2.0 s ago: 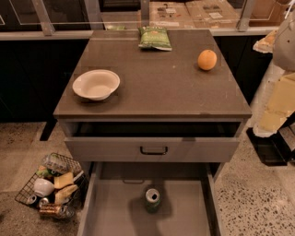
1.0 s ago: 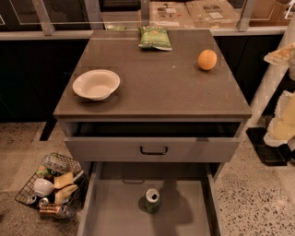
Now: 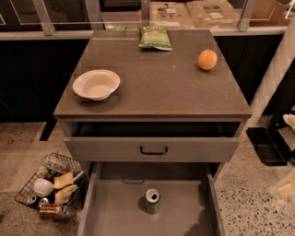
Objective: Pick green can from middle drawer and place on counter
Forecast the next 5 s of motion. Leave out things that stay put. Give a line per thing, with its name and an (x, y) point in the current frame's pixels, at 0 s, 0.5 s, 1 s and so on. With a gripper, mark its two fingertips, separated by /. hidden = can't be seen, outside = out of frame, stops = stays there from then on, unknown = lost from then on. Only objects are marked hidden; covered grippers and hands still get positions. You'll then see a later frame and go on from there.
robot gripper: (283, 117)/(270, 193) (277, 124)/(262, 199) (267, 130)/(254, 204) (256, 136)/(245, 207) (245, 142)/(236, 211) (232, 162)/(222, 227) (220, 175)/(207, 234) (215, 174)/(203, 232) (201, 172)/(188, 227) (186, 170)/(173, 222) (177, 172)/(163, 222)

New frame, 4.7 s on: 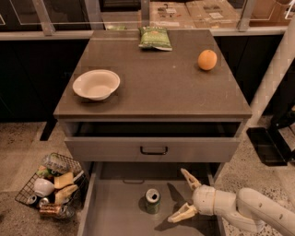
green soda can: (153, 201) (153, 201) (153, 201) (153, 201) (153, 201) (152, 201) (150, 203) (150, 203) (149, 202) (150, 203) (154, 207)
robot gripper: (182, 169)/(168, 220) (174, 174)/(161, 224) (167, 178)/(153, 227) (162, 181)/(147, 228) (159, 181)/(142, 227) (153, 186)/(141, 218) (149, 190)/(141, 209) (149, 190)/(140, 209) (148, 189)/(140, 208) (150, 189)/(140, 210) (153, 192)/(143, 215)

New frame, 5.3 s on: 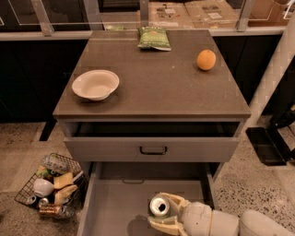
green soda can: (160, 211) (166, 201) (168, 186) (164, 169) (166, 162) (173, 145) (188, 118) (205, 85) (207, 71) (204, 69) (205, 76)
robot gripper: (159, 193)/(148, 219) (167, 182)/(153, 209) (171, 167)/(153, 194) (167, 149)/(148, 176) (170, 142)/(150, 167) (178, 125)/(157, 147) (195, 98)/(172, 118) (212, 67)/(190, 82) (214, 55)/(194, 66) (211, 55)/(192, 65) (212, 60)/(193, 71)

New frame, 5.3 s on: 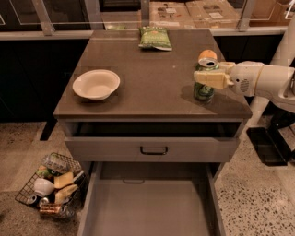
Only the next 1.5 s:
robot gripper: (213, 64)/(194, 76) (211, 63)/(192, 77) (209, 62)/(190, 79) (208, 61)/(188, 80)

